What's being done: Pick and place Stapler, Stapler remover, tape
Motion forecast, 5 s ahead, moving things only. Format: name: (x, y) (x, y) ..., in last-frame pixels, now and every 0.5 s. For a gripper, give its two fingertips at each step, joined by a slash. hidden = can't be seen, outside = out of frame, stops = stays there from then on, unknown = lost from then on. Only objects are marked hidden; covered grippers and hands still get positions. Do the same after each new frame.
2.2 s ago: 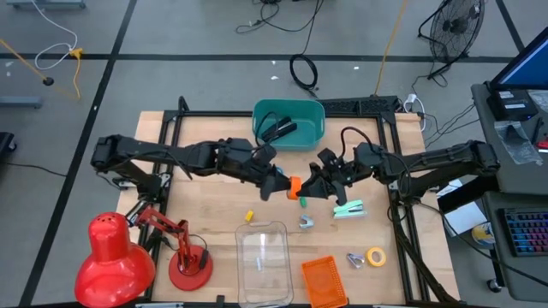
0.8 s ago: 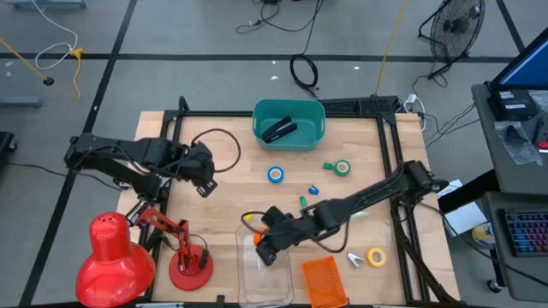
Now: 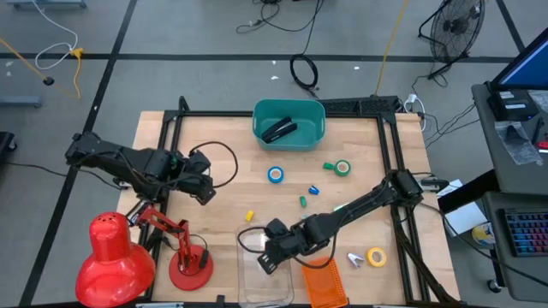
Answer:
robot's left gripper: (199, 175)/(203, 180) (200, 179)/(204, 184) (205, 178)/(209, 183) (207, 186)/(211, 190) (207, 187)/(212, 192) (209, 186)/(213, 191) (210, 186)/(214, 191) (211, 186)/(215, 191) (219, 164)/(224, 168) (256, 144)/(257, 149) (253, 134)/(255, 138)
robot's right gripper: (269, 253)/(272, 251) (245, 260)/(249, 256) (225, 226)/(221, 222) (269, 101)/(267, 99) (270, 167)/(271, 162) (288, 187)/(291, 184) (284, 186)/(284, 185) (314, 166)/(309, 163) (292, 170)/(292, 168) (328, 161)/(328, 160) (335, 164)/(336, 164)

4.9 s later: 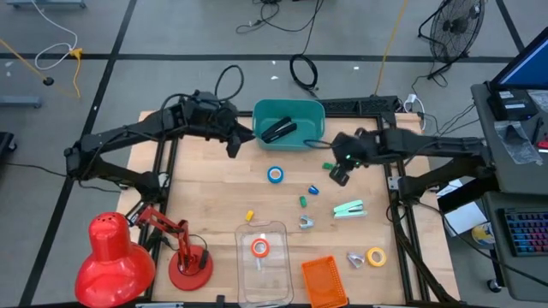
mint green stapler: (349, 210) (349, 210) (349, 210) (349, 210) (344, 206) (339, 202) (337, 200) (337, 200) (338, 202) (340, 205) (342, 207)
robot's right gripper: (336, 158)/(336, 158) (333, 190)/(333, 190) (360, 204)/(362, 201) (363, 215)/(363, 214) (359, 212)/(359, 212) (345, 207)/(345, 207) (343, 204)/(343, 204) (342, 206)/(342, 206) (342, 203)/(342, 203) (348, 210)/(348, 210) (343, 217)/(343, 217)

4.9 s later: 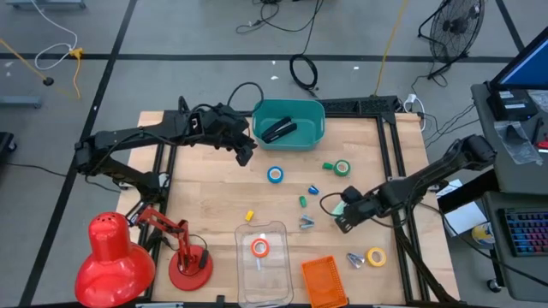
mint green stapler: (342, 207) (342, 209) (342, 210) hidden hidden hidden hidden (302, 131) (304, 131) stops
robot's left gripper: (254, 141)/(257, 146) (255, 141)/(257, 145) (256, 149)/(259, 154) (256, 151)/(258, 155) (255, 151)/(257, 156) (255, 151)/(257, 156) (256, 150)/(259, 155) (253, 159)/(255, 164) (250, 160)/(251, 166) (249, 156)/(250, 162) (248, 156)/(249, 161)
robot's right gripper: (344, 217)/(344, 217) (335, 208)/(335, 207) (340, 210)/(339, 199) (348, 213)/(343, 199) (346, 210)/(343, 199) (335, 205)/(335, 198) (307, 136)/(311, 130) (302, 126)/(306, 122) (308, 124)/(313, 120) (310, 122)/(316, 117) (308, 121)/(315, 116)

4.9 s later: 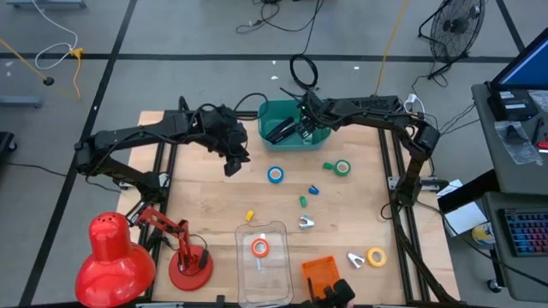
green tape roll: (342, 168) hidden hidden hidden hidden hidden hidden hidden (296, 145) (290, 144) (285, 143)
robot's left gripper: (249, 155)/(250, 161) (249, 155)/(249, 161) (249, 156)/(249, 161) (248, 158)/(249, 163) (248, 158)/(249, 163) (249, 157)/(250, 162) (252, 157)/(253, 162) (258, 152)/(258, 157) (270, 129)/(269, 135) (273, 131)/(272, 138) (276, 138)/(275, 145)
robot's right gripper: (309, 121)/(317, 116) (292, 117)/(299, 111) (324, 149)/(329, 141) (341, 169)/(344, 161) (340, 174)/(343, 166) (341, 177)/(345, 170) (335, 179)/(336, 178) (294, 155)/(294, 155) (293, 148)/(293, 148) (281, 149)/(279, 148) (279, 144)/(278, 144)

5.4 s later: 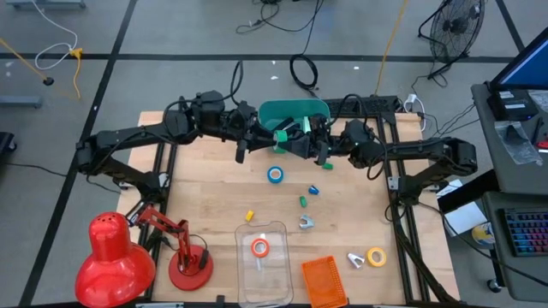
green tape roll: (280, 142) (270, 156) (247, 192) (274, 230) (275, 250) (266, 260) (258, 270) (254, 273) (251, 273) stops
robot's left gripper: (278, 138)/(277, 144) (273, 143)/(273, 145) (247, 186)/(247, 187) (272, 225)/(272, 227) (272, 244)/(272, 245) (259, 258)/(259, 260) (254, 265)/(254, 266) (254, 261)/(255, 263) (259, 257)/(260, 266) (271, 209)/(271, 209) (273, 214)/(273, 214)
robot's right gripper: (279, 143)/(277, 142) (280, 152)/(277, 150) (294, 180)/(293, 180) (329, 176)/(330, 175) (333, 179)/(333, 178) (333, 177)/(333, 176) (331, 176)/(331, 176) (329, 176)/(329, 176) (329, 176)/(330, 176) (328, 176)/(328, 176) (325, 177)/(325, 177)

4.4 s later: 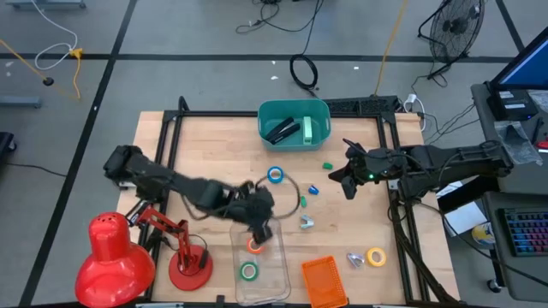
robot's left gripper: (273, 212)/(274, 213) (272, 211)/(272, 211) (276, 224)/(276, 224) (287, 212)/(287, 212) (273, 184)/(273, 184) (254, 187)/(254, 187) (254, 201)/(254, 201) (254, 188)/(254, 188) stops
robot's right gripper: (329, 176)/(329, 176) (326, 177)/(326, 177) (325, 177)/(325, 177) (324, 177)/(324, 177) (328, 205)/(328, 205) (347, 241)/(350, 238) (359, 251)/(361, 248) (318, 214)/(319, 211) (309, 214)/(311, 209) (307, 215)/(309, 210) (303, 218)/(305, 212)

